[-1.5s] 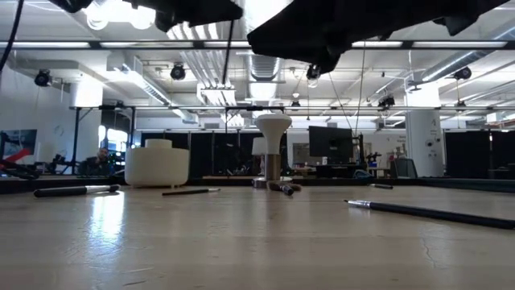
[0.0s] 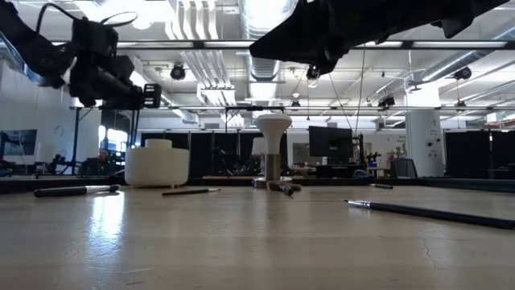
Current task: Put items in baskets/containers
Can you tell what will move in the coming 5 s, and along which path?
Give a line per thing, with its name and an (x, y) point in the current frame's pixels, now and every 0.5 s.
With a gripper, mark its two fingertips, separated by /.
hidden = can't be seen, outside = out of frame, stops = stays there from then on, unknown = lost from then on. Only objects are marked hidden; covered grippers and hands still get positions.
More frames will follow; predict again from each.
thin black makeup brush: (192, 192) (192, 192) (192, 192) (192, 192) (192, 192) (192, 192) (192, 192) (185, 191) (173, 189) (170, 157) (154, 111)
robot's left gripper: (141, 106)/(142, 106) (147, 122)/(149, 122) (146, 127)/(150, 127) (148, 126)/(151, 126) (156, 132)/(158, 131) (175, 148)/(180, 146) (214, 160)/(220, 160) (207, 184)/(213, 186) (208, 192)/(209, 193) (204, 148)/(204, 148) (172, 82)/(172, 82)
robot's right gripper: (251, 52)/(251, 52) (251, 52)/(251, 52) (251, 52)/(251, 52) (251, 54)/(251, 54) (255, 67)/(255, 67) (256, 68)/(256, 68) stops

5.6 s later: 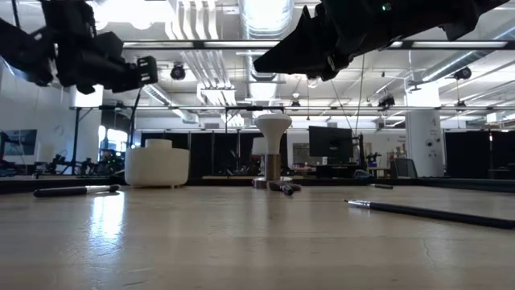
thin black makeup brush: (137, 103) (148, 115) (154, 128) hidden hidden hidden hidden hidden hidden hidden hidden
black brush with silver ferrule: (432, 213) (432, 213) (432, 213) (432, 213) (432, 213) (432, 213) (432, 213) (432, 213) (434, 213) (438, 213) (444, 212)
fine-tipped black brush: (436, 213) (436, 213) (436, 213) (436, 213) (436, 213) (436, 213) (436, 213) (436, 213) (451, 212) (466, 210) (470, 209)
robot's left gripper: (143, 84)/(143, 84) (153, 94)/(153, 94) (160, 114)/(160, 114) (155, 128)/(157, 128) (165, 112)/(167, 111) (182, 80)/(182, 80) (175, 99)/(175, 99) (176, 105)/(176, 105) stops
robot's right gripper: (255, 67)/(255, 67) (251, 53)/(251, 53) (250, 51)/(250, 51) (250, 52)/(250, 52) (259, 53)/(259, 53) (329, 74)/(329, 74) (368, 131)/(368, 131) (368, 186)/(370, 185) (367, 199)/(369, 197) (390, 194)/(392, 192) (429, 191)/(435, 186)

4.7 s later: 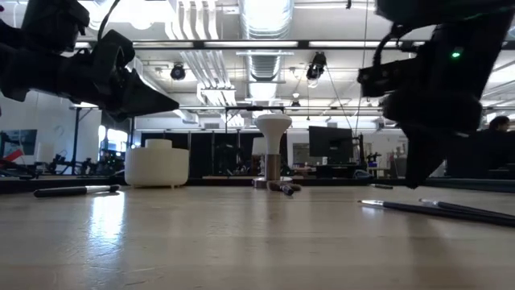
fine-tipped black brush: (470, 209) (471, 209) (470, 208) (464, 205) (453, 193) (396, 142) (311, 73) (290, 32) (281, 17) (279, 15) (230, 37)
robot's left gripper: (176, 105)/(176, 105) (176, 106)/(176, 106) (176, 106)/(176, 106) (176, 106)/(176, 106) (176, 106)/(176, 106) (177, 106)/(177, 106) (210, 51)/(206, 45) (254, 12)/(251, 2) outside outside (236, 13)/(237, 12)
robot's right gripper: (412, 186)/(415, 183) (423, 194)/(430, 191) (420, 207)/(424, 204) (409, 207)/(410, 206) (399, 201)/(399, 201) (335, 114)/(335, 114) (270, 19)/(270, 19) outside outside outside outside

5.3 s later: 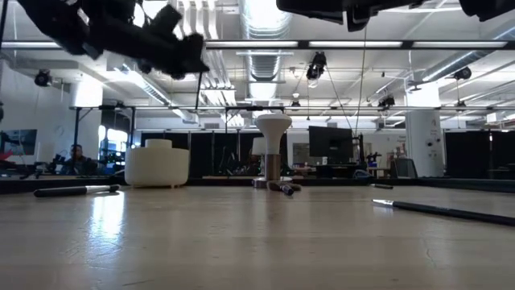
fine-tipped black brush: (200, 82) (187, 116) (182, 144) (175, 160) stops
fluffy powder brush: (282, 188) (282, 188) (282, 188) (282, 188) (282, 188) (282, 188) (282, 188) (282, 188) (283, 189) (271, 152) (254, 84)
robot's left gripper: (205, 71)/(206, 71) (188, 114)/(188, 114) (187, 135)/(189, 135) (185, 128)/(190, 128) (193, 105)/(193, 105) (189, 115)/(189, 115) (195, 125)/(195, 125) (195, 125)/(195, 125) (192, 129)/(192, 129) (200, 125)/(200, 124) (205, 66)/(204, 60)
robot's right gripper: (277, 5)/(277, 5) (277, 7)/(277, 7) (277, 7)/(277, 7) (279, 15)/(279, 15) (317, 58)/(317, 58) (379, 124)/(379, 124) (336, 154)/(342, 156) (295, 170)/(308, 174) (282, 191)/(293, 192) (285, 182)/(287, 182) (251, 80)/(252, 82)

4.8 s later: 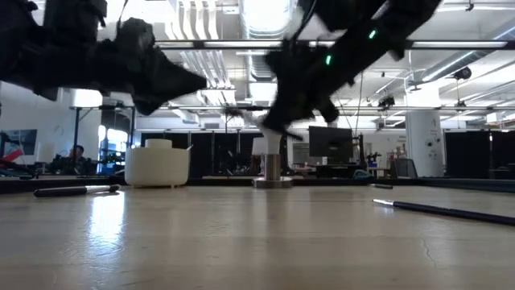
fluffy powder brush: (262, 124) (243, 42) (233, 34) (233, 34) (232, 32) (232, 36) (226, 43) (209, 63) (192, 100) (183, 129) (179, 145)
robot's left gripper: (205, 85)/(205, 81) (213, 41)/(212, 34) (218, 28)/(216, 20) (220, 37)/(215, 19) (227, 27)/(221, 0) (234, 31)/(234, 9) (233, 22)/(234, 18) (214, 35)/(214, 35) (195, 91)/(196, 91) (191, 121)/(191, 121) (183, 131)/(188, 131)
robot's right gripper: (263, 127)/(265, 128) (240, 42)/(242, 45) (229, 33)/(230, 36) (229, 36)/(231, 38) (229, 34)/(230, 37) (229, 32)/(230, 35) (229, 42)/(231, 45) (245, 85)/(251, 87) (250, 87)/(250, 87) (251, 79)/(251, 79) (251, 79)/(251, 79)

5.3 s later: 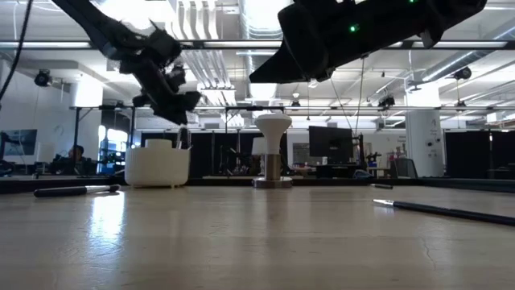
fluffy powder brush: (179, 148) (173, 154) stops
short black makeup brush: (381, 186) (381, 186) (381, 186) (381, 186) (381, 186) (378, 182) (358, 163) (327, 52) (293, 18) (257, 27) (230, 34)
robot's left gripper: (179, 122)/(184, 122) (196, 96)/(196, 96) (185, 96)/(185, 96) (185, 104)/(185, 104) (184, 105)/(184, 105) (184, 106)/(184, 106) (191, 100)/(191, 99) (239, 50)/(238, 42) (267, 6)/outside outside (241, 14)/(241, 14)
robot's right gripper: (251, 79)/(251, 79) (301, 62)/(301, 62) (368, 98)/(368, 98) (379, 141)/(383, 141) (386, 174)/(393, 174) (380, 190)/(383, 189) (372, 175)/(372, 175) (330, 64)/(330, 65) (296, 22)/(296, 23) (260, 33)/(260, 33) (265, 48)/(268, 53)

